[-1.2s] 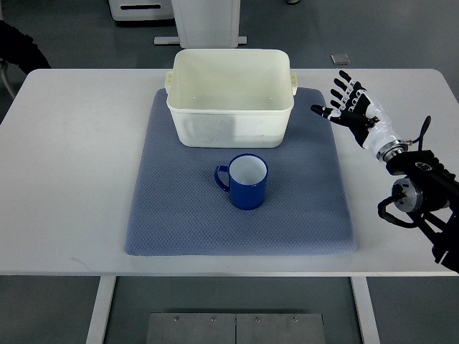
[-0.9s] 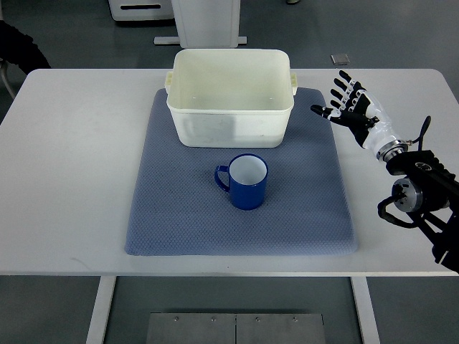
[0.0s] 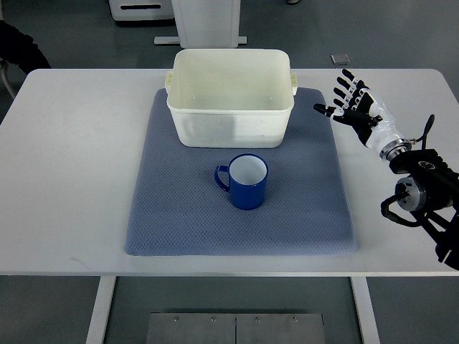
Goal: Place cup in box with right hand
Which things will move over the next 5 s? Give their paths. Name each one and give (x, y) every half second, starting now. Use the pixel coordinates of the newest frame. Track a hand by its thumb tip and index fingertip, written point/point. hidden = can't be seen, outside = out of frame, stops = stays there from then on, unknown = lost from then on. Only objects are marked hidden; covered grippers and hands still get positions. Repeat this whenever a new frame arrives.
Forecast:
right robot hand: (314, 107)/(343, 70) (321, 104)/(351, 67) (323, 98)/(351, 60) (316, 86)/(339, 39) (286, 116)/(292, 51) (267, 151)/(264, 80) (261, 172)/(255, 105) (255, 185)/(249, 122) (245, 197)/(239, 136) (239, 200)/(231, 150) (239, 190)/(233, 152)

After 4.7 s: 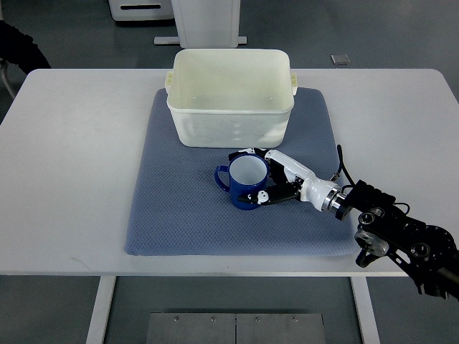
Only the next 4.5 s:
blue mug with white interior: (245, 181) (255, 166) (289, 116) (286, 73) (268, 65) (257, 73) (250, 86) (248, 105) (245, 113) (245, 113)
right robot hand: (238, 199)/(229, 156) (245, 179)/(242, 141) (280, 131)/(281, 87) (273, 83)/(279, 41) (252, 73)/(260, 34) (241, 79)/(250, 42) (235, 87)/(247, 45) (236, 91)/(255, 37) (266, 83)/(288, 26) (320, 80)/(347, 29)

